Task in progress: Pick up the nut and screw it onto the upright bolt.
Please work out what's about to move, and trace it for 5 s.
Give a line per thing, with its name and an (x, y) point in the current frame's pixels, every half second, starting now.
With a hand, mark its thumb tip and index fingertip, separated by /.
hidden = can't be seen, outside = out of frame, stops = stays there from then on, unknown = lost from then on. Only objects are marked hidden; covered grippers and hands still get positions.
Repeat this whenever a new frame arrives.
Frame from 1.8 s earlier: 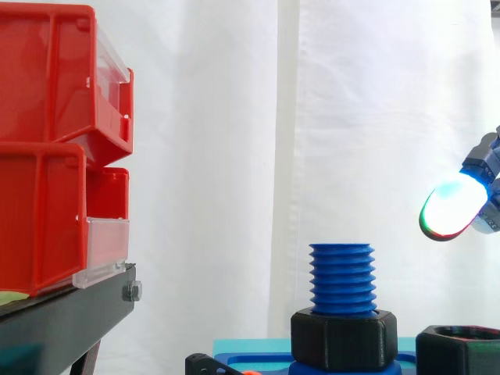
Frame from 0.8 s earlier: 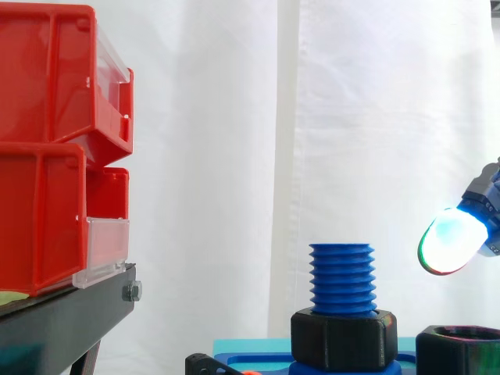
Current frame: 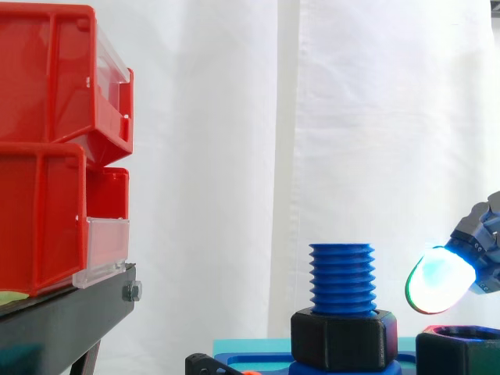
black hex nut: (467, 353) (470, 354) (472, 355) (473, 354) (467, 339) (464, 313) (453, 243) (400, 169) (362, 141) (353, 190) (354, 213)
robot hand with glowing fingertips: (498, 320)/(423, 303) (498, 339)/(422, 322) (498, 358)/(422, 340) (498, 362)/(422, 346) (496, 341)/(417, 332) (494, 304)/(414, 310) (476, 223)/(405, 257) (422, 138)/(356, 193) (393, 111)/(308, 165) (385, 169)/(295, 206) (387, 196)/(293, 223)

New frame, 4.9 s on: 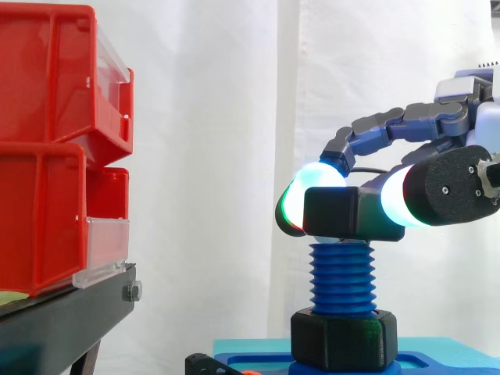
black hex nut: (354, 213) (353, 212) (352, 212) (345, 215) (340, 216) (341, 217) (344, 218) (345, 218) (344, 222) (341, 240) (340, 239)
robot hand with glowing fingertips: (387, 196)/(293, 223) (384, 193)/(292, 222) (380, 193)/(292, 222) (372, 196)/(287, 225) (367, 198)/(286, 233) (367, 202)/(287, 240) (368, 208)/(288, 242) (370, 210)/(289, 243) (371, 209)/(286, 242) (368, 203)/(284, 241) (367, 203)/(285, 242)

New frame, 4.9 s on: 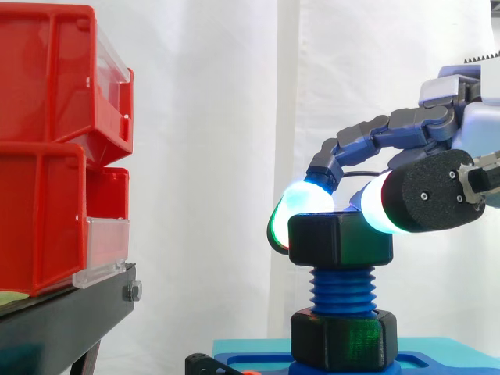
robot hand with glowing fingertips: (367, 203)/(284, 241) (365, 200)/(288, 246) (366, 199)/(293, 253) (370, 198)/(299, 261) (373, 197)/(300, 262) (368, 181)/(286, 249) (353, 127)/(257, 217) (343, 77)/(248, 200) (342, 64)/(254, 202) (342, 61)/(254, 202) (352, 102)/(266, 234)

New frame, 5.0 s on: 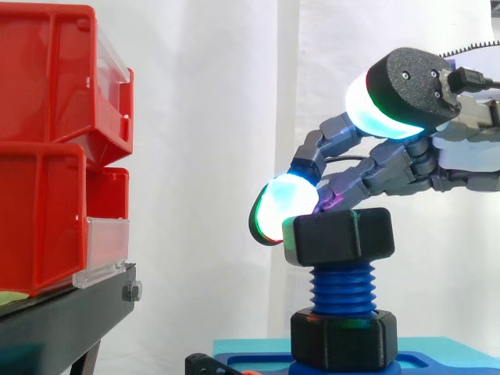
robot hand with glowing fingertips: (352, 102)/(266, 234) (349, 99)/(273, 235) (348, 110)/(286, 239) (346, 121)/(298, 243) (352, 150)/(331, 254) (362, 153)/(369, 255) (370, 92)/(349, 202) (354, 33)/(280, 137) (337, 57)/(231, 146) (349, 77)/(230, 170) (369, 106)/(239, 207)

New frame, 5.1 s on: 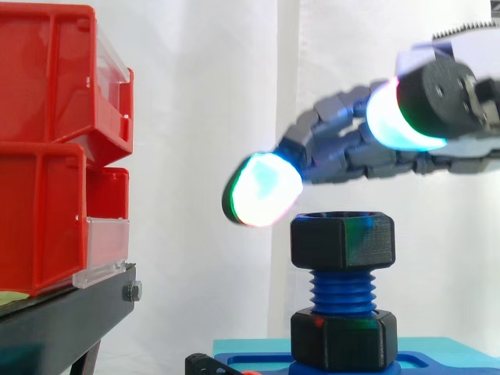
black hex nut: (342, 241) (342, 240) (342, 240) (342, 241) (347, 244) (342, 251) stops
robot hand with glowing fingertips: (373, 112)/(241, 215) (373, 111)/(236, 205) (374, 116)/(245, 216) (381, 137)/(250, 230) (379, 152)/(281, 251) (376, 154)/(331, 254) (363, 105)/(289, 197) (360, 51)/(231, 140) (386, 50)/(233, 164) (400, 61)/(233, 182) (401, 86)/(232, 205)

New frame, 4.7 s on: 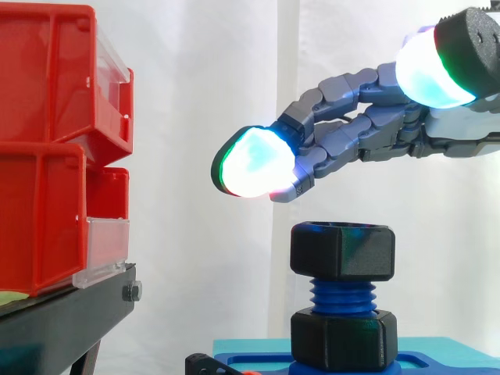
robot hand with glowing fingertips: (402, 66)/(231, 186) (401, 100)/(232, 218) (399, 122)/(239, 239) (397, 144)/(246, 260) (391, 160)/(259, 273) (380, 167)/(281, 274) (378, 171)/(316, 273) (377, 176)/(352, 272) (363, 107)/(273, 198) (365, 114)/(254, 198) (367, 105)/(241, 194)

